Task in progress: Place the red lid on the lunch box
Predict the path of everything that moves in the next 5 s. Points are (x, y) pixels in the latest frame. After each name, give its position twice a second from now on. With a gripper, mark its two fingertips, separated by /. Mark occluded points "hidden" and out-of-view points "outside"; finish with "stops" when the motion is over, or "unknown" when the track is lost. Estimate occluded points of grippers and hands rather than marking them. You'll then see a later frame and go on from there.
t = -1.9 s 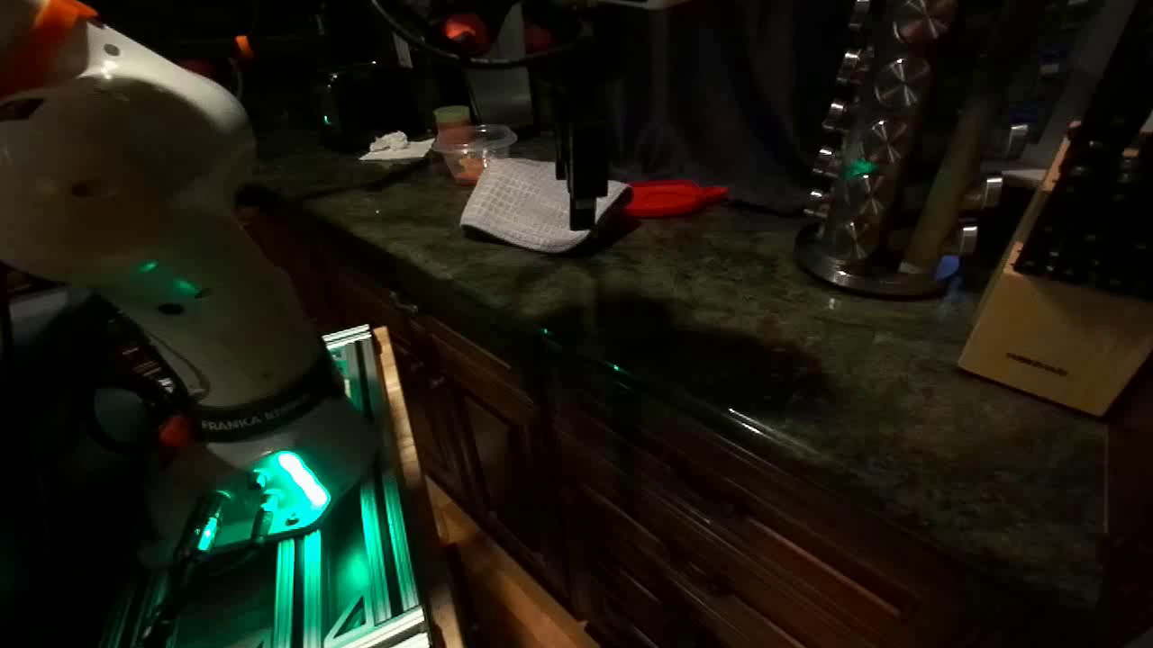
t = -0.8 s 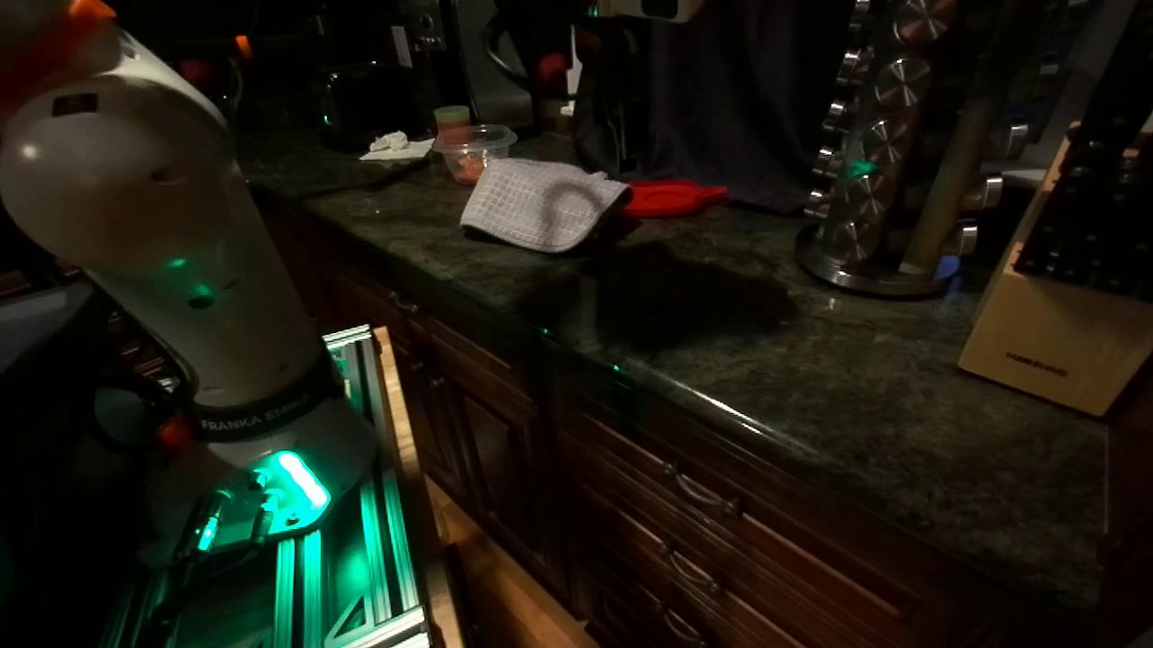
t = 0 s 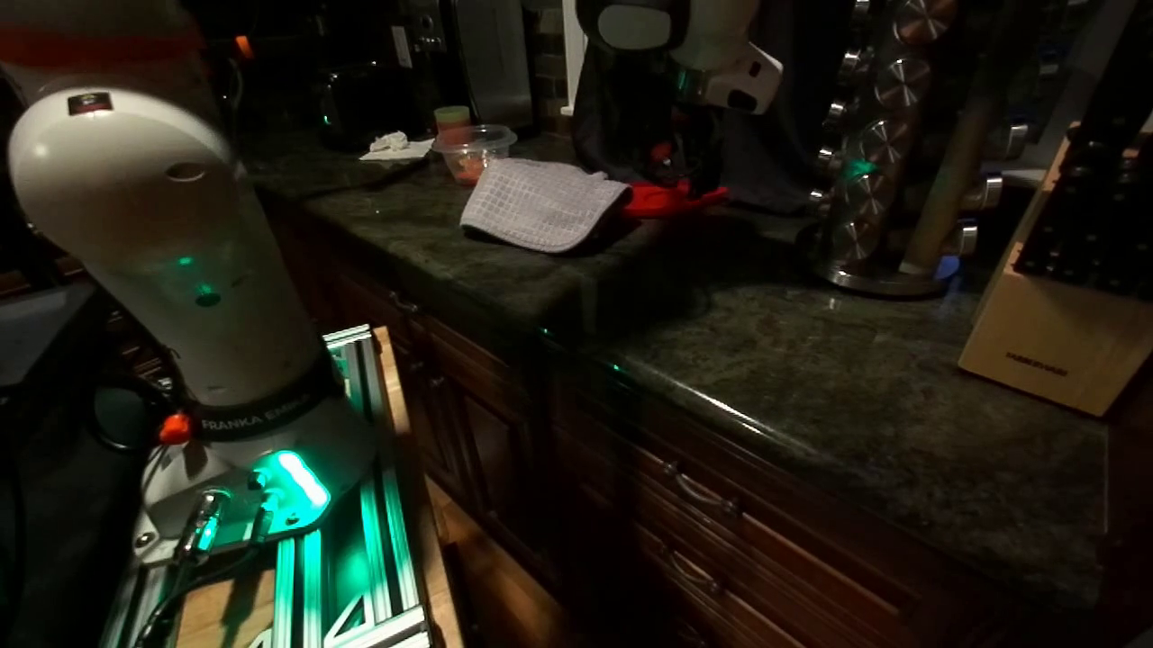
red lid: (665, 198) (665, 198) (665, 198) (665, 198) (665, 198) (665, 198) (660, 198) (659, 195) (662, 188) (672, 175) (688, 124)
black robot gripper: (703, 194)/(668, 169) (721, 206)/(690, 179) (722, 208)/(693, 181) (725, 210)/(698, 181) (729, 211)/(703, 179) (733, 212)/(708, 179) (727, 203)/(713, 185) (725, 195)/(716, 186) (726, 190)/(718, 181) (734, 169)/(727, 160) (744, 102)/(737, 93)

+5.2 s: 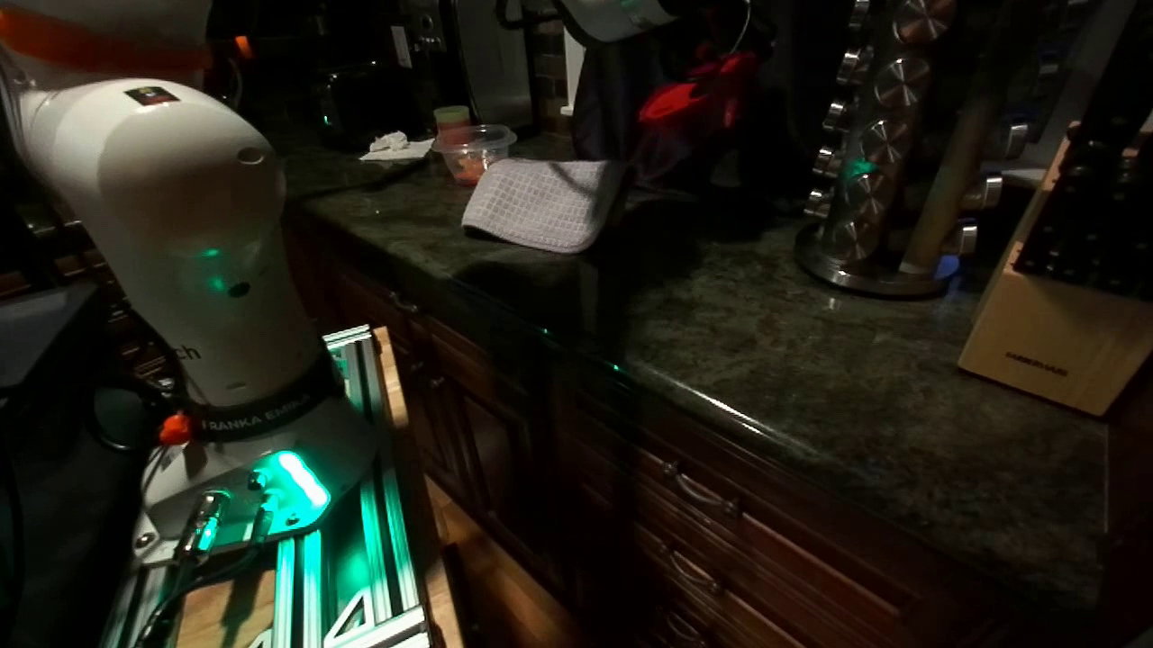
red lid: (694, 97) (623, 67) (566, 66) (520, 70) (492, 69) (473, 60) (462, 46) (447, 31) (437, 36) (435, 70) (445, 89)
black robot gripper: (748, 68)/(740, 59) (670, 40)/(662, 31) (610, 40)/(603, 31) (563, 47)/(556, 38) (534, 49)/(527, 40) (514, 45)/(507, 36) (508, 38)/(500, 29) (500, 31)/(493, 22) (494, 43)/(487, 34) (491, 82)/(485, 73) (498, 97)/(492, 88)

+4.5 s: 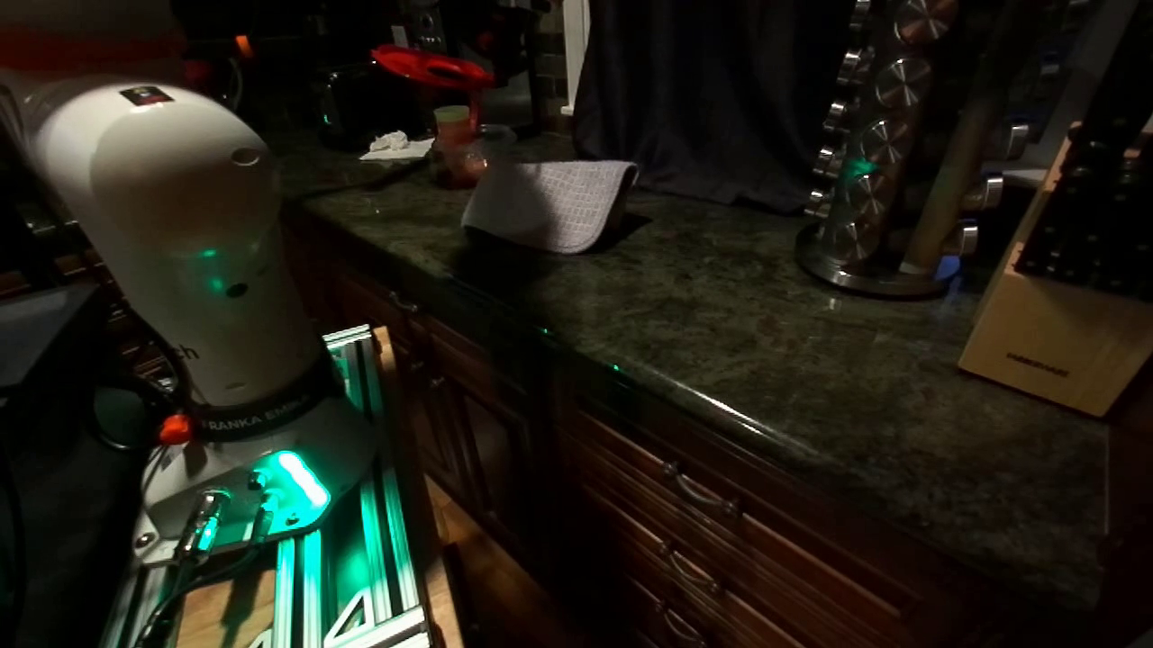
red lid: (434, 68) (444, 87) (454, 106) (462, 120) (465, 124) stops
black robot gripper: (490, 81)/(485, 72) (497, 96)/(491, 87) (505, 111)/(498, 102) (510, 121)/(503, 112) (511, 122)/(504, 113) (510, 122)/(503, 113) (507, 124)/(494, 113) (516, 126)/(484, 110) (518, 118)/(479, 100) (520, 110)/(474, 91) (519, 84)/(471, 66)

